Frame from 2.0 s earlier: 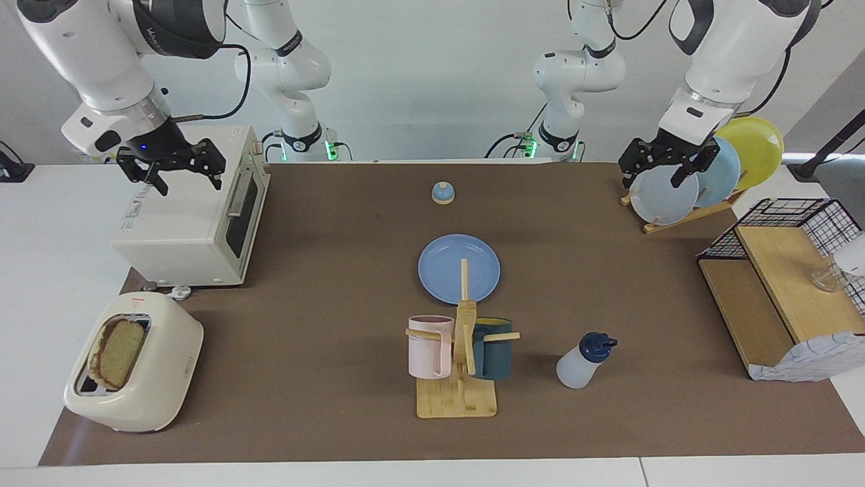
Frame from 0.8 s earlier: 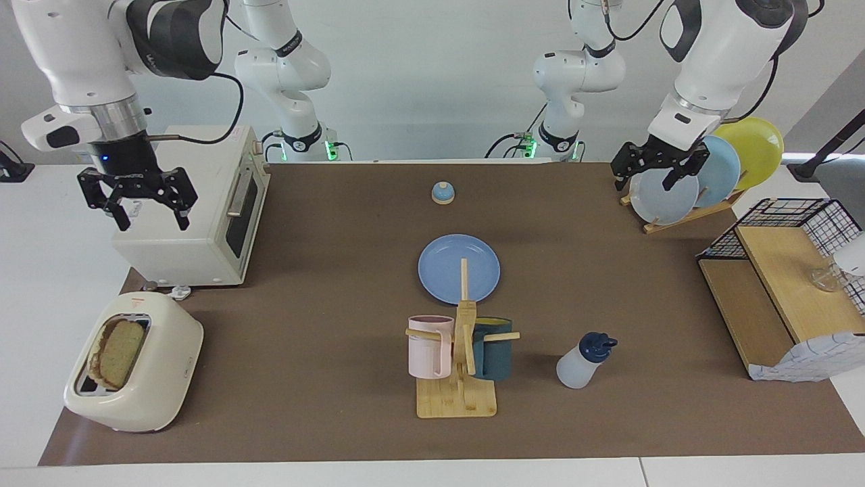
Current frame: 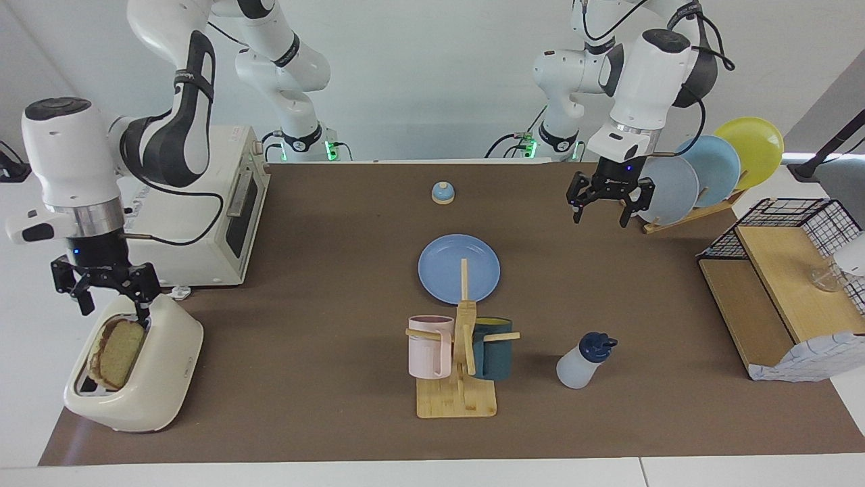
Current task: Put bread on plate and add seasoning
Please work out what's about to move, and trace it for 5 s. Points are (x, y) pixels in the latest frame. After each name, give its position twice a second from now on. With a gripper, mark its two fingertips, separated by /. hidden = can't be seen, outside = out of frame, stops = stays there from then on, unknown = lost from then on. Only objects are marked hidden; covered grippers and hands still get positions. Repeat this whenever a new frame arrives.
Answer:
slice of bread: (116, 354) (115, 354) (112, 356) (142, 313) (255, 244) (358, 228) (418, 237) (450, 249) (455, 254) stops
robot's left gripper: (580, 221)/(623, 225) (571, 248)/(613, 251) (559, 285)/(599, 289) (548, 308)/(585, 311) (549, 329)/(587, 328) (559, 341)/(598, 339) (558, 350)/(599, 348) (560, 358)/(601, 356) (565, 363)/(606, 361) (565, 364)/(605, 361) (577, 370)/(600, 367)
robot's right gripper: (90, 314)/(142, 320) (96, 341)/(138, 344) (101, 345)/(109, 345) (120, 295)/(127, 294) (245, 231)/(250, 230) (345, 218)/(349, 217) (424, 226)/(428, 225) (449, 241)/(453, 240) stops

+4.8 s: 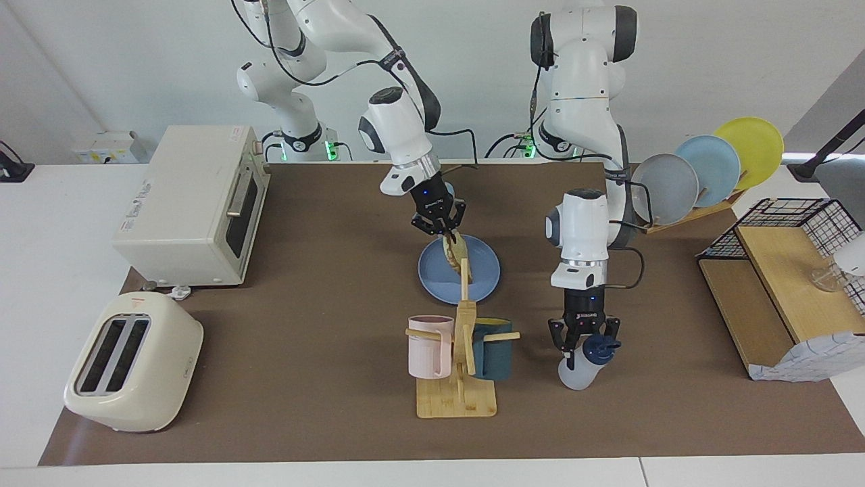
seasoning bottle with blue cap: (587, 363) (593, 364) (615, 361) (632, 351) (637, 308) (614, 229) (554, 190) (523, 174) stops
robot's left gripper: (574, 369)/(597, 367) (582, 371)/(603, 368) (596, 373)/(615, 371) (623, 359)/(642, 356) (625, 319)/(647, 321) (608, 223)/(629, 232) (540, 185)/(554, 198) (523, 171)/(531, 186) (517, 168)/(524, 183) stops
robot's right gripper: (452, 244)/(455, 243) (448, 246)/(452, 245) (431, 246)/(461, 237) (419, 247)/(455, 238) (414, 239)/(453, 232) (416, 216)/(455, 209) (421, 189)/(460, 180) (442, 177)/(479, 166) (466, 159)/(498, 148) (474, 152)/(499, 142) (481, 150)/(499, 143)

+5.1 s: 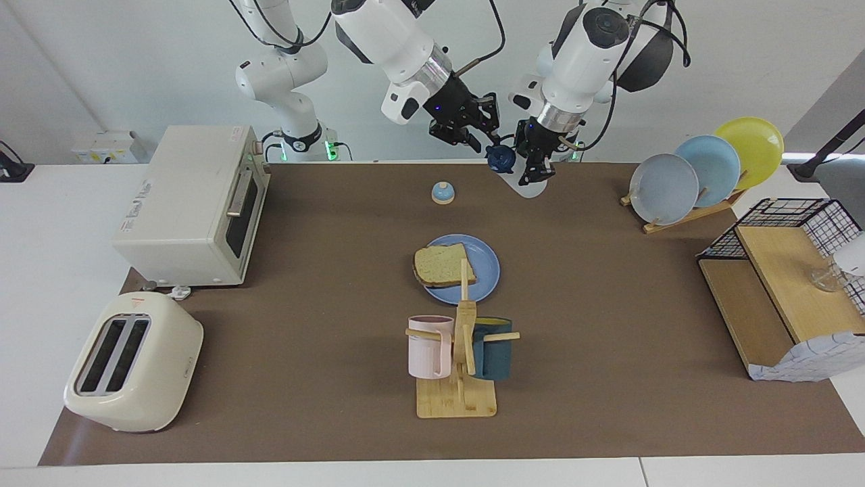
seasoning bottle with blue cap: (518, 170) (518, 170) (518, 172) (519, 173) (521, 173) (521, 173) (522, 174) (526, 179) (539, 209) (551, 264) (588, 312)
robot's left gripper: (517, 169)/(524, 183) (517, 169)/(524, 184) (517, 169)/(524, 184) (518, 170)/(525, 185) (519, 170)/(526, 184) (518, 170)/(525, 185) (518, 171)/(525, 185) (522, 178)/(531, 192) (531, 207)/(547, 219) (540, 267)/(560, 272) (576, 322)/(597, 324)
robot's right gripper: (481, 150)/(498, 143) (482, 155)/(498, 149) (487, 154)/(493, 152) (489, 153)/(495, 151) (494, 151)/(500, 149) (492, 158)/(495, 156) (447, 180)/(472, 172) (329, 205)/(369, 200) (255, 178)/(303, 177) (215, 177)/(265, 174) (204, 172)/(254, 170)

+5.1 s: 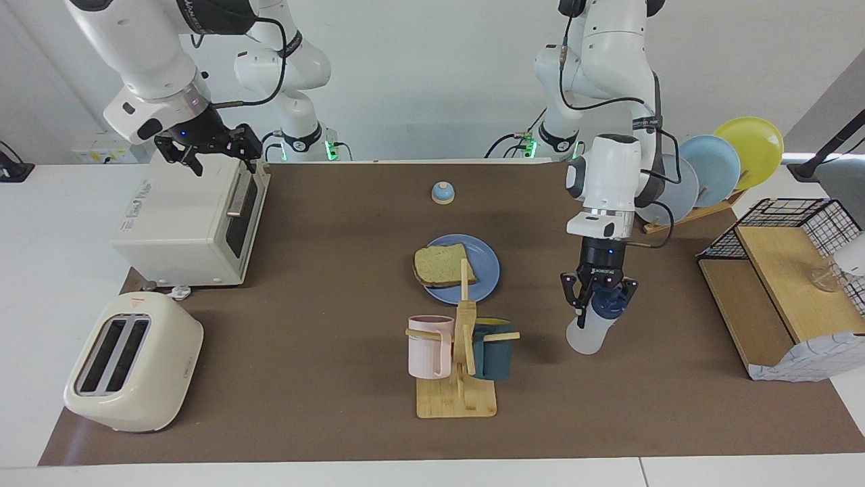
seasoning bottle with blue cap: (596, 321) (592, 345) (594, 353) (580, 309) (539, 219) (507, 194) (495, 195) (500, 208) (504, 210) (508, 207) (522, 224)
robot's left gripper: (585, 328)/(605, 329) (582, 352)/(602, 352) (584, 361)/(605, 362) (581, 312)/(602, 315) (522, 216)/(541, 224) (499, 188)/(510, 197) (498, 194)/(504, 204) (506, 206)/(509, 216) (512, 207)/(514, 217) (516, 203)/(516, 213) (530, 222)/(529, 231)

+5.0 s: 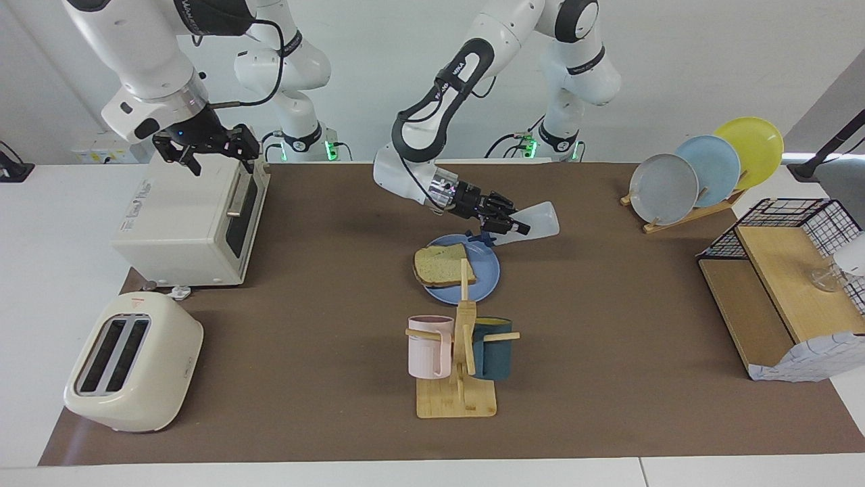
seasoning bottle with blue cap: (523, 225) (496, 213) (509, 228) (521, 247) (511, 245) (526, 254) (502, 243) (501, 237) (543, 256) (592, 283) (606, 319)
robot's left gripper: (530, 222)/(530, 231) (502, 210)/(499, 218) (523, 230)/(522, 239) (527, 243)/(525, 253) (516, 240)/(512, 249) (538, 252)/(536, 263) (506, 239)/(502, 248) (507, 231)/(507, 240) (547, 254)/(555, 263) (592, 280)/(609, 289) (598, 322)/(620, 325)

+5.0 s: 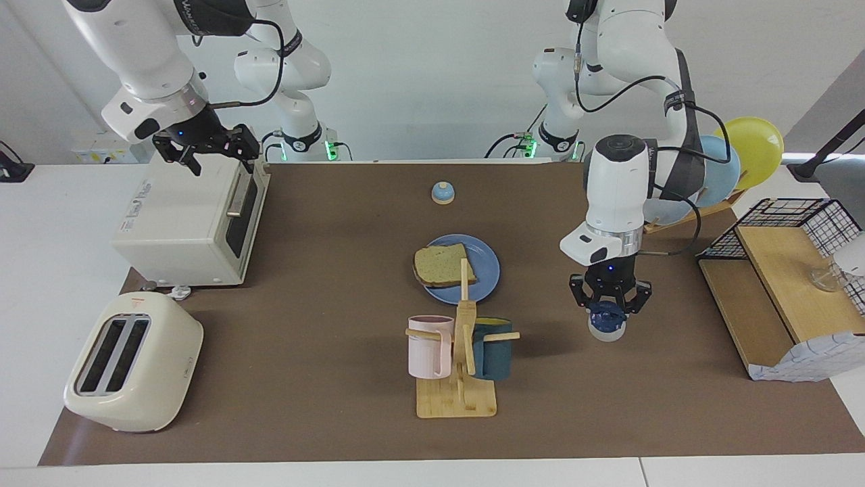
seasoning bottle with blue cap: (607, 321) (603, 338) (595, 354) (593, 360) stops
robot's left gripper: (598, 323)/(620, 326) (593, 343)/(613, 342) (584, 361)/(602, 361) (588, 366)/(608, 367) (584, 367)/(604, 368) (580, 366)/(609, 367) (573, 361)/(615, 363) (561, 330)/(601, 334) (519, 293)/(559, 298) (523, 270)/(565, 269) (546, 248)/(591, 241)

